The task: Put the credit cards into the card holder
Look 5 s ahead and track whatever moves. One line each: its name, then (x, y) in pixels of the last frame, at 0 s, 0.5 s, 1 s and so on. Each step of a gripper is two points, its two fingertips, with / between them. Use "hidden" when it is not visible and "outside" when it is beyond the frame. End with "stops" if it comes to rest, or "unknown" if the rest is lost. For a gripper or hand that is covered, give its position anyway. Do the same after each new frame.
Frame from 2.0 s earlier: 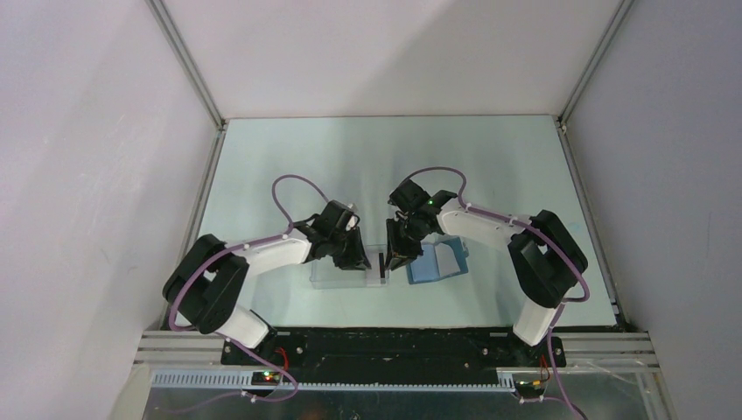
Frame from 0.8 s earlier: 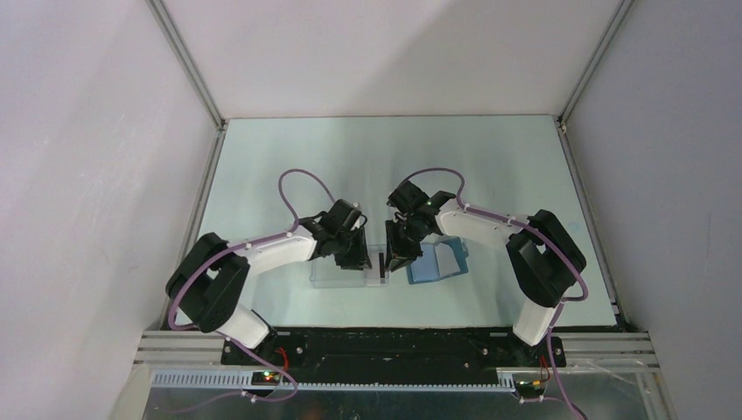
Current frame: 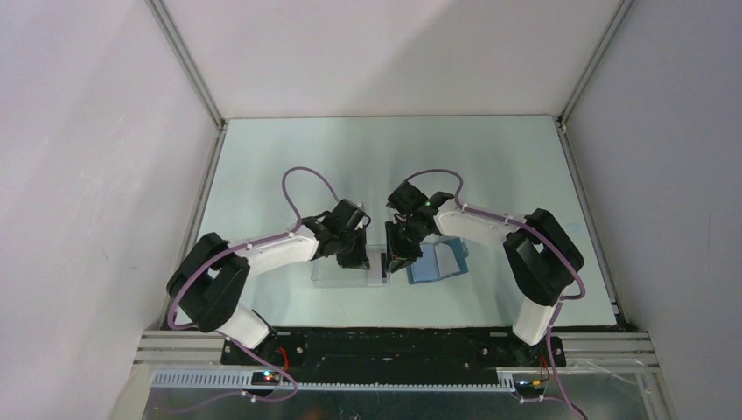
white card with black stripe: (376, 266) (376, 265) (377, 265) (378, 265) (378, 265) (378, 264) (377, 263) (374, 240) (384, 231) (390, 233) (405, 234)
robot's left gripper: (369, 267)/(369, 267) (370, 264)/(370, 264) (371, 263)/(372, 263) (373, 264)/(376, 263) (376, 263)/(380, 263) (379, 262)/(383, 262) (380, 264)/(380, 264) (371, 238)/(371, 238) (382, 231)/(382, 231) (387, 232)/(387, 232) (386, 237)/(391, 235)
robot's right gripper: (387, 270)/(390, 271) (387, 271)/(390, 271) (387, 271)/(390, 271) (387, 271)/(390, 271) (387, 271)/(390, 271) (387, 271)/(391, 271) (386, 271)/(391, 271) (386, 241)/(409, 242) (402, 235)/(411, 237) (399, 233)/(400, 233) (400, 238)/(400, 238)

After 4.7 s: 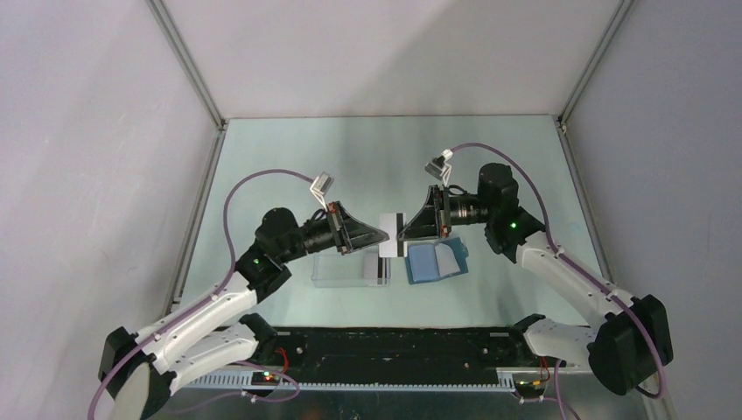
white card with black stripe: (392, 234) (415, 233) (441, 251) (444, 256) (445, 255) (444, 254) (442, 256) (440, 258) (439, 259) stops
robot's left gripper: (388, 234)/(388, 234) (386, 238)/(394, 234) (407, 248)/(414, 245) (416, 259)/(417, 258) (411, 264)/(411, 264) stops
robot's right gripper: (398, 236)/(398, 236) (417, 234)/(417, 234) (445, 253)/(445, 253) (450, 258)/(450, 258) (450, 255)/(450, 255) (449, 254)/(449, 254) (447, 256)/(447, 256) (445, 259)/(445, 259) (443, 261)/(443, 261) (440, 261)/(440, 261) (436, 263)/(438, 264)

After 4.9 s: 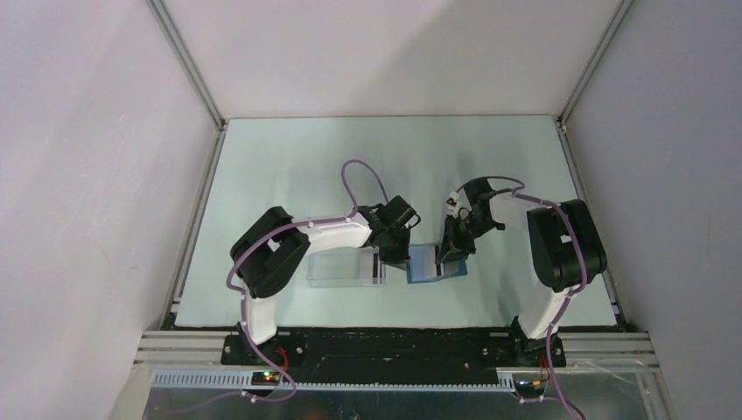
robot's left gripper: (407, 268)/(407, 268) (407, 268)/(407, 268) (407, 268)/(407, 268) (405, 268)/(405, 268) (401, 264)/(407, 264) (405, 255)/(416, 255) stops
robot's right gripper: (437, 263)/(438, 263) (429, 263)/(438, 265) (421, 264)/(435, 266) (422, 266)/(425, 267) (418, 267)/(433, 267) (430, 268)/(438, 268) (438, 274)/(438, 274) stops

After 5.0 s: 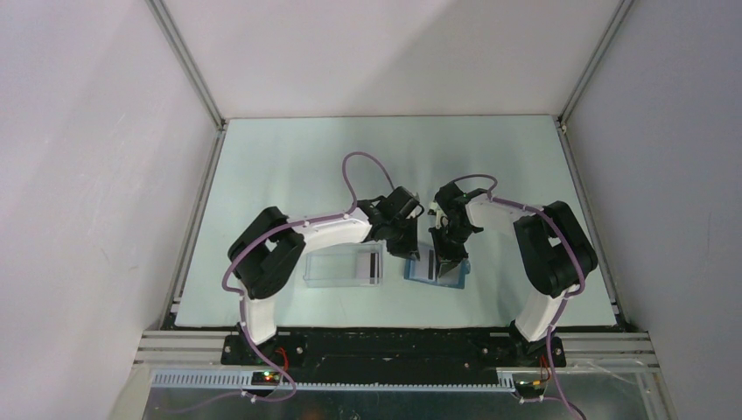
robot's left gripper: (417, 258)/(419, 258) (429, 254)/(431, 254) (431, 261)/(433, 261) (432, 264)/(442, 263) (448, 272)/(462, 271) (435, 262)/(451, 261) (380, 243)/(394, 239) (351, 260)/(364, 256) (350, 270)/(360, 267) (353, 268)/(360, 266) (351, 261)/(361, 258)
robot's right gripper: (438, 275)/(438, 275) (439, 275)/(439, 275) (438, 267)/(444, 267) (454, 253)/(466, 254) (461, 249)/(473, 250) (451, 255)/(462, 256) (429, 259)/(440, 259) (388, 261)/(401, 261) (378, 261)/(390, 261) (380, 265)/(390, 264) (375, 251)/(377, 250)

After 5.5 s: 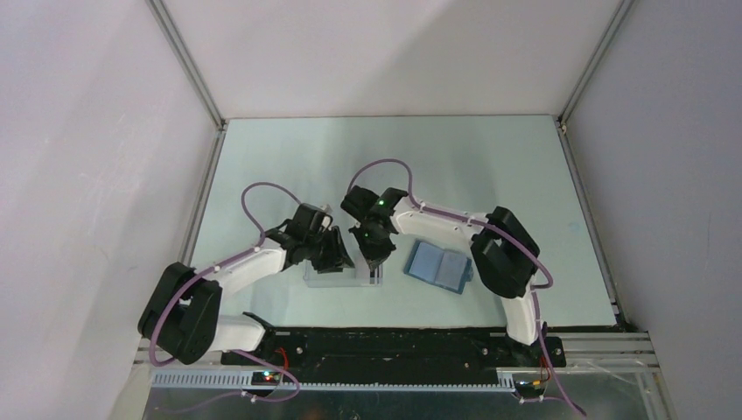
robot's left gripper: (343, 268)/(352, 265) (347, 266)/(355, 263) (353, 268)/(360, 264) (357, 265)/(364, 262) (356, 265)/(364, 261) (352, 267)/(358, 264) (357, 270)/(364, 267) (363, 269)/(364, 269) (363, 268)/(363, 268) (369, 272)/(371, 271) (378, 266)/(379, 265)

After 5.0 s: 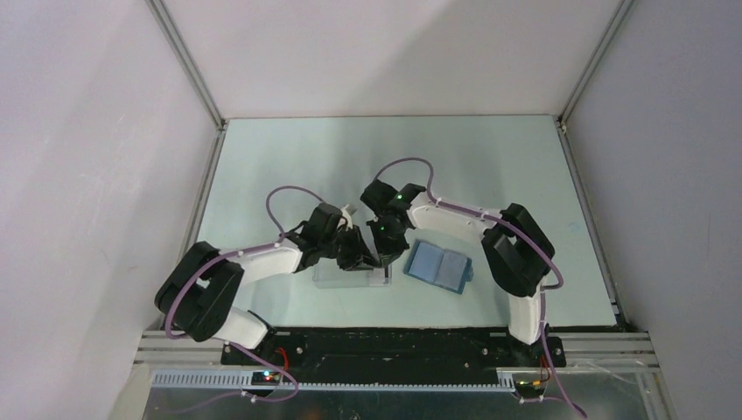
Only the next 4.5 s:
white card with black stripe: (376, 262) (376, 257) (379, 243) (384, 234) (389, 235) (419, 242) (446, 254) (448, 263) (445, 260) (441, 264)
robot's left gripper: (378, 266)/(379, 266) (380, 262)/(380, 262) (373, 244)/(373, 244) (384, 236)/(384, 236) (384, 236)/(385, 235) (390, 240)/(396, 236) (416, 235)/(424, 234) (410, 256)/(417, 255) stops
robot's right gripper: (383, 265)/(383, 265) (387, 250)/(396, 248) (399, 234)/(420, 236) (398, 231)/(402, 234) (391, 234)/(391, 234) (431, 238)/(431, 238) (454, 260)/(454, 260) (452, 264)/(452, 264) (448, 260)/(448, 260) (446, 264)/(446, 264)

